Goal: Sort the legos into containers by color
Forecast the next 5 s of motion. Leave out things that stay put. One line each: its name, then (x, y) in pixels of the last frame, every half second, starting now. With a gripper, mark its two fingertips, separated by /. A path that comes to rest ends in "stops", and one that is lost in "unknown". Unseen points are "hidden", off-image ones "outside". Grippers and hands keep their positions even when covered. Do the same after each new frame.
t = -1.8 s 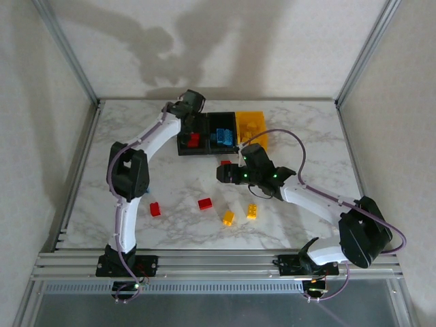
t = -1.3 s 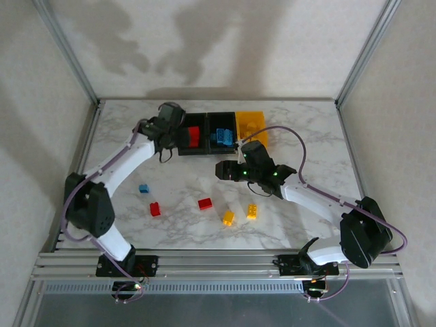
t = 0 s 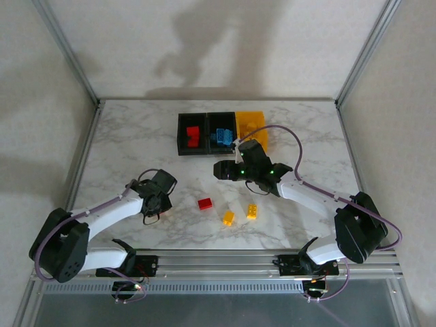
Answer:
robot's left gripper: (155, 208)/(162, 205) (164, 184)/(170, 182) (186, 145)/(192, 143) (188, 129)/(194, 128) (188, 128)/(198, 125) (184, 131)/(197, 127) (183, 164)/(201, 161) (196, 196)/(217, 193) (200, 201)/(218, 199) (200, 202)/(214, 201) (195, 190)/(206, 189)
robot's right gripper: (215, 170)/(228, 169) (216, 172)/(229, 171) (220, 173)/(233, 173) (222, 175)/(236, 175) (222, 173)/(236, 173) (223, 172)/(237, 172) (229, 166)/(245, 168) (247, 170)/(263, 174) stops

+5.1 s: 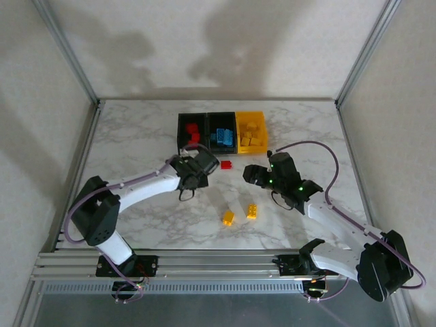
yellow lego brick: (252, 211) (252, 211) (252, 211) (252, 211) (252, 211) (252, 211) (252, 198) (251, 166) (249, 138) (249, 133) (249, 133)
robot's left gripper: (189, 180)/(200, 178) (181, 136)/(191, 134) (188, 130)/(199, 129) (183, 126)/(199, 123) (175, 155)/(193, 151) (193, 180)/(209, 178) (194, 182)/(210, 180) (191, 173)/(207, 170) (187, 172)/(203, 167) (187, 174)/(204, 170) (181, 175)/(198, 170)
robot's right gripper: (247, 171)/(262, 175) (243, 170)/(258, 173) (242, 169)/(257, 173) (240, 164)/(255, 168) (241, 172)/(257, 176) (247, 203)/(263, 206) (250, 204)/(256, 205) (251, 144)/(257, 145) (251, 123)/(256, 124) (247, 121)/(258, 123) (248, 131)/(260, 134)

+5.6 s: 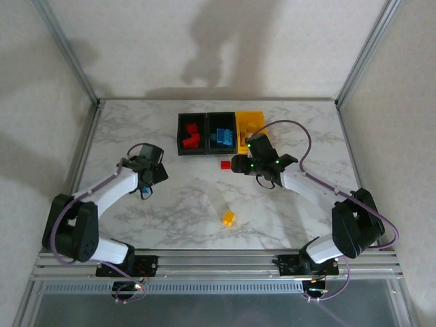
blue lego brick: (144, 189) hidden hidden hidden hidden hidden hidden (223, 128) stops
robot's left gripper: (136, 184)/(158, 174) (140, 188)/(156, 183) (147, 187)/(154, 185) (165, 158)/(172, 156) (206, 132)/(214, 131) (216, 124)/(224, 123) (217, 124)/(229, 122) (192, 133)/(209, 130) (166, 170)/(183, 164) stops
robot's right gripper: (235, 164)/(247, 165) (234, 163)/(245, 164) (233, 162)/(245, 164) (236, 165)/(248, 166) (241, 169)/(252, 171) (243, 170)/(255, 172) (243, 172)/(255, 174) (231, 170)/(247, 172) (219, 162)/(235, 163) (222, 162)/(230, 162) (214, 160)/(223, 160)

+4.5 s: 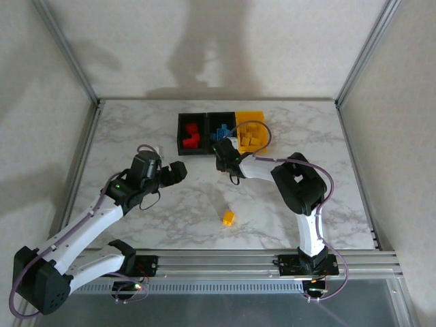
yellow lego brick: (228, 218) (228, 218) (228, 218) (228, 218) (228, 218) (228, 218) (229, 218) (231, 210) (239, 166) (245, 138) (247, 133)
robot's left gripper: (165, 173)/(182, 168) (166, 172)/(183, 166) (161, 174)/(177, 166) (156, 179)/(172, 171) (158, 181)/(174, 173) (166, 192)/(182, 185) (167, 202)/(183, 194) (167, 203)/(182, 194) (174, 183)/(189, 175) (183, 168)/(198, 160) (180, 168)/(195, 159)
robot's right gripper: (222, 162)/(230, 162) (214, 160)/(222, 159) (189, 129)/(198, 129) (187, 125)/(198, 125) (196, 132)/(210, 132) (222, 178)/(239, 180) (222, 212)/(240, 214) (227, 215)/(234, 215) (230, 162)/(237, 163) (247, 123)/(252, 125) (243, 119)/(254, 123)

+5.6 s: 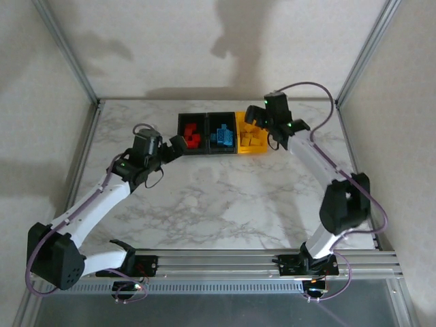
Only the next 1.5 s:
robot's left gripper: (160, 154)/(181, 143) (117, 152)/(142, 143) (112, 168)/(135, 157) (119, 162)/(142, 154)
robot's right gripper: (252, 114)/(275, 121) (293, 155)/(317, 165) (301, 159)/(325, 168) (296, 156)/(319, 160)

